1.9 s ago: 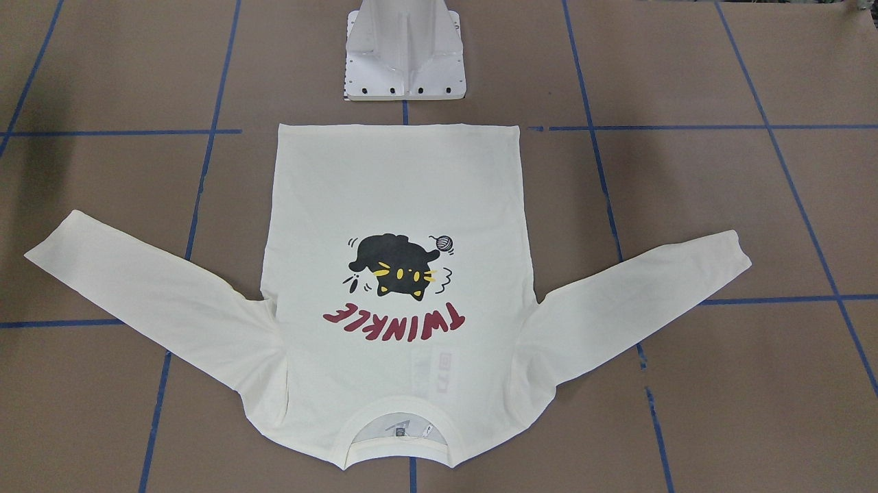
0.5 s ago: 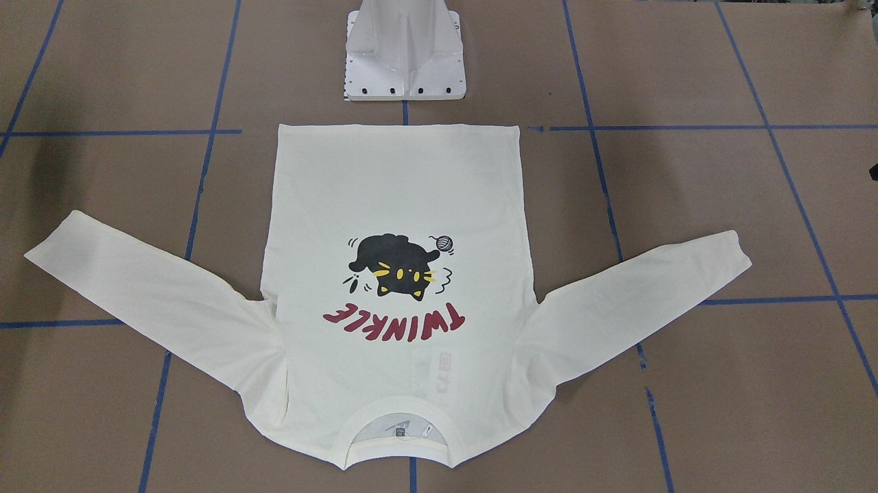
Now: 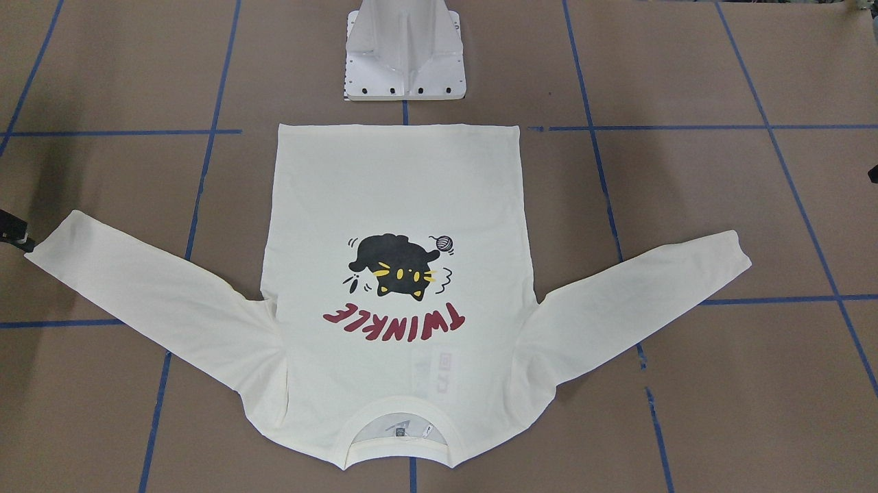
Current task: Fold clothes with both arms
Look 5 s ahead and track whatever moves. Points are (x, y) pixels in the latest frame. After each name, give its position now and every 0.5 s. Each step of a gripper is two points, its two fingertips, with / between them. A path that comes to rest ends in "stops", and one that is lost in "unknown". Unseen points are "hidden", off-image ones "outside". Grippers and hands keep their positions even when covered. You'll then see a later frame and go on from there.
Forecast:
white long-sleeve shirt with cat print: (394, 299) (394, 299) (394, 299) (394, 299) (394, 299) (394, 299) (405, 299) (415, 299) (423, 299) stops
robot's left gripper: outside/(872, 179) outside/(872, 180) outside/(872, 180) outside/(872, 179) outside/(872, 179) outside/(872, 179) outside/(873, 180) outside/(873, 181) outside/(871, 182) outside/(855, 187) (841, 233)/(792, 222)
robot's right gripper: (34, 250)/outside (43, 255)/(1, 259) (52, 257)/(17, 258) (48, 257)/(17, 257) (38, 257)/(36, 257) (70, 254)/(69, 254) (215, 263)/(215, 263) (406, 277)/(405, 277) (521, 279)/(520, 280) (558, 261)/(544, 261) (574, 247)/(520, 250)

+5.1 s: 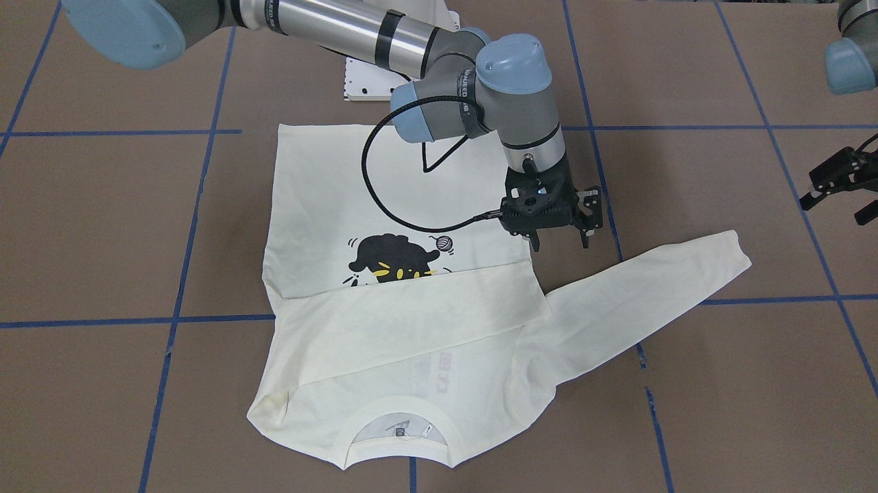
robot's left gripper: (835, 239)/(787, 228) (797, 265)/(756, 262) (783, 267)/(753, 266) (763, 264)/(738, 263) (755, 263)/(733, 261) (755, 262)/(734, 260) (751, 260)/(732, 259) (737, 260)/(736, 260) (701, 243)/(700, 243) (584, 225)/(584, 225) (401, 224)/(400, 224)
robot's right gripper: (564, 249)/(508, 251) (424, 272)/(370, 268) (349, 265)/(296, 262) (336, 260)/(284, 257) (334, 261)/(282, 258) (332, 261)/(280, 258) (332, 261)/(280, 258) (329, 262)/(278, 258) (307, 267)/(255, 263) (249, 260)/(198, 258) (219, 236)/(170, 235)

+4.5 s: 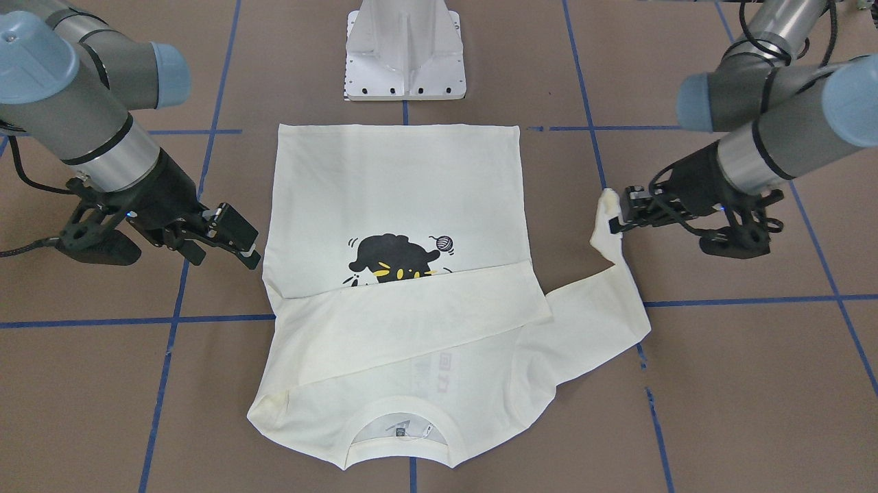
white long-sleeve shirt with cat print: (417, 299) (409, 297) (401, 296) stops
robot's left gripper: (576, 224)/(576, 224) (393, 225)/(392, 225) (298, 257)/(297, 257) (300, 271)/(271, 267) (372, 238)/(337, 232) (463, 211)/(431, 202) (474, 214)/(442, 206) stops
robot's right gripper: (247, 259)/(196, 256) (218, 236)/(169, 234) (209, 234)/(160, 233) (200, 227)/(152, 225) (248, 202)/(204, 197) (325, 155)/(289, 145) (314, 136)/(286, 122) (296, 139)/(272, 125) (295, 136)/(272, 123) (292, 135)/(276, 126) (287, 131)/(286, 130)

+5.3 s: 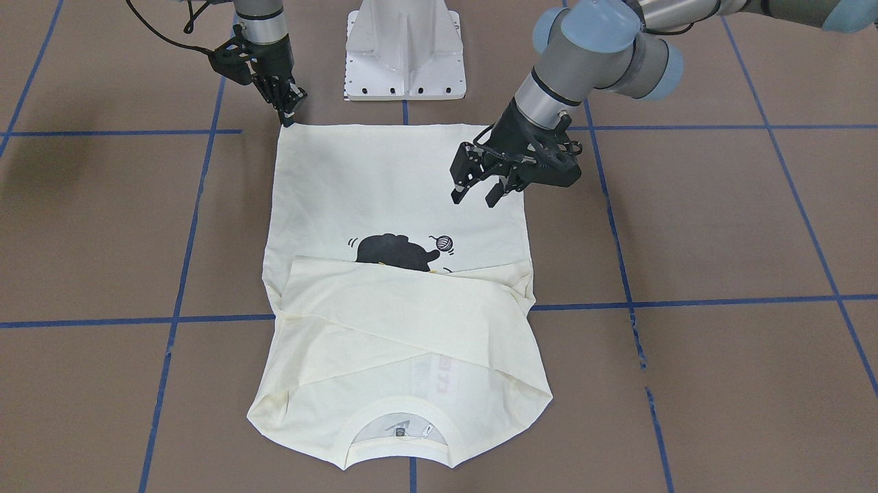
white long-sleeve shirt with cat print: (399, 296) (399, 296) (399, 296) (399, 296) (399, 296) (399, 294) (399, 288) (399, 281) (400, 279) (402, 278) (403, 296)
robot's left gripper: (486, 206)/(454, 202) (509, 154)/(482, 156) (517, 131)/(493, 139) (521, 124)/(500, 133) (520, 125)/(502, 132) (519, 128)/(506, 133) (513, 131)/(513, 131) (508, 102)/(508, 102) (502, 71)/(502, 71) (510, 135)/(510, 135) (544, 234)/(544, 234)
robot's right gripper: (288, 128)/(288, 127) (289, 125)/(288, 125) (290, 124)/(289, 124) (291, 124)/(290, 124) (290, 125)/(289, 124) (289, 125)/(288, 124) (289, 124)/(288, 124) (280, 114)/(279, 114) (272, 97)/(271, 96) (269, 158)/(268, 158) (247, 271)/(246, 271)

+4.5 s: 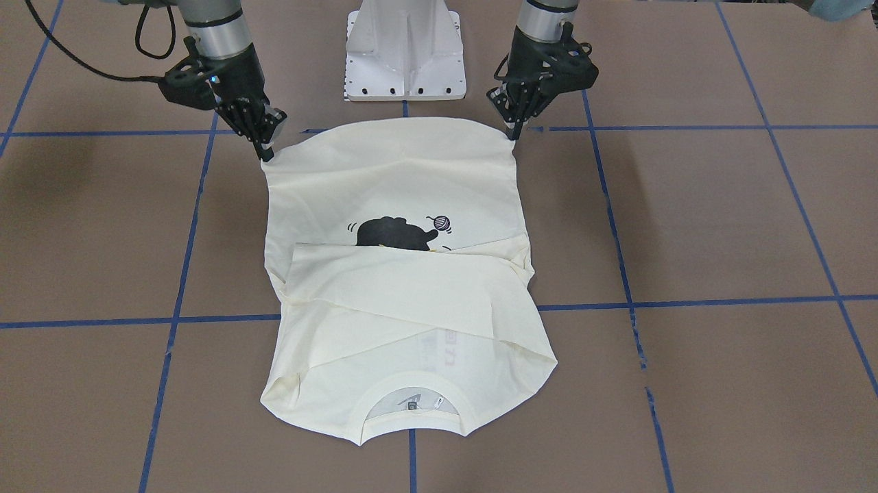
white long-sleeve shirt with cat print: (402, 278) (403, 297) (405, 315) (406, 329) (406, 330) (406, 330) (406, 330) (406, 330) (406, 330) (396, 318) (382, 303)
robot's left gripper: (511, 140)/(511, 140) (545, 238)/(545, 238) (553, 305)/(553, 305) (559, 335)/(559, 335) (565, 345)/(563, 345) (572, 342)/(556, 346) (566, 330)/(545, 333) stops
robot's right gripper: (269, 163)/(268, 162) (246, 277)/(245, 276) (254, 355)/(253, 355) (253, 385)/(251, 384) (257, 394)/(250, 391) (276, 375)/(255, 367) (272, 304)/(248, 294) (272, 276)/(245, 260) (277, 267)/(254, 252) (273, 258)/(268, 255) (265, 218)/(264, 218)

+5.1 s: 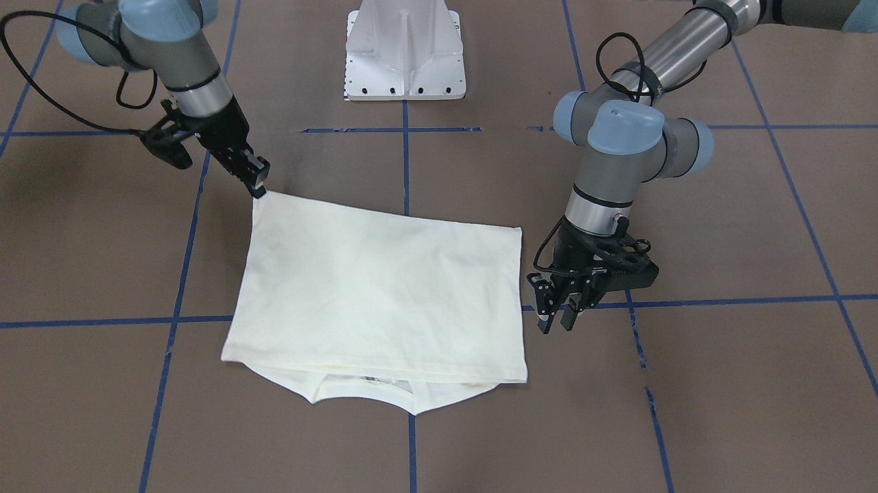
white long-sleeve shirt with cat print: (380, 301) (359, 263) (339, 224) (324, 196) (324, 196) (324, 196) (324, 196) (329, 198) (340, 204) (357, 219) (397, 269)
robot's left gripper: (565, 328)/(543, 331) (540, 304)/(519, 305) (500, 240)/(478, 239) (470, 169)/(447, 173) (462, 164)/(440, 171) (466, 188)/(446, 194) (465, 198)/(447, 204) (463, 208)/(448, 214) (473, 229)/(472, 229) (500, 262)/(499, 262) (519, 370)/(518, 371)
robot's right gripper: (262, 202)/(261, 201) (279, 51)/(277, 51) (299, 47)/(274, 41) (295, 135)/(260, 126) (261, 242)/(220, 229) (253, 257)/(210, 244) (252, 258)/(210, 245) (252, 260)/(210, 246) (254, 260)/(212, 247) (260, 258)/(217, 245) (308, 236)/(264, 228)

